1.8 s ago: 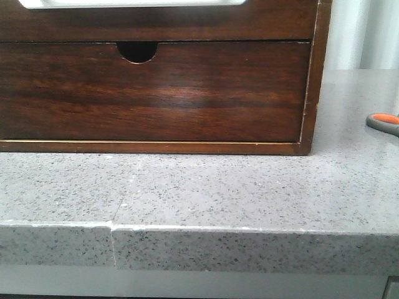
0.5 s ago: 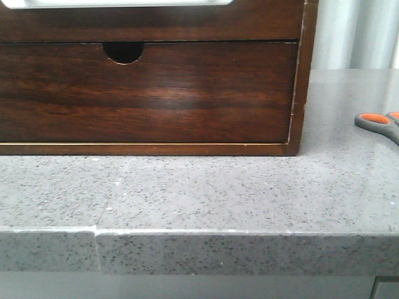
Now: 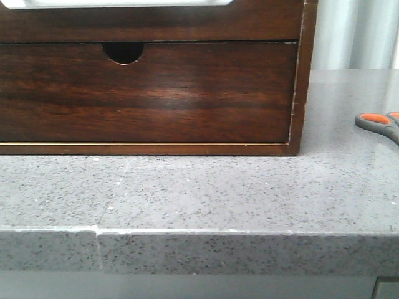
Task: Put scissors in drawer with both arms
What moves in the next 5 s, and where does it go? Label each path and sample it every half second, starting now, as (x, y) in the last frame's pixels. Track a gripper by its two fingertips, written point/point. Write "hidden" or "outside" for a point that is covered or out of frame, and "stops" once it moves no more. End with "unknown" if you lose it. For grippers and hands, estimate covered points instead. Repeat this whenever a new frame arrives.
wooden drawer with white handle: (137, 16) (150, 16) (149, 16) (149, 16) (147, 16) (147, 15) (152, 15) (152, 15) (152, 15) (152, 14) (157, 19)
left gripper: outside outside outside outside outside outside outside outside (58, 21)/(49, 0) (54, 6)/(50, 0) outside

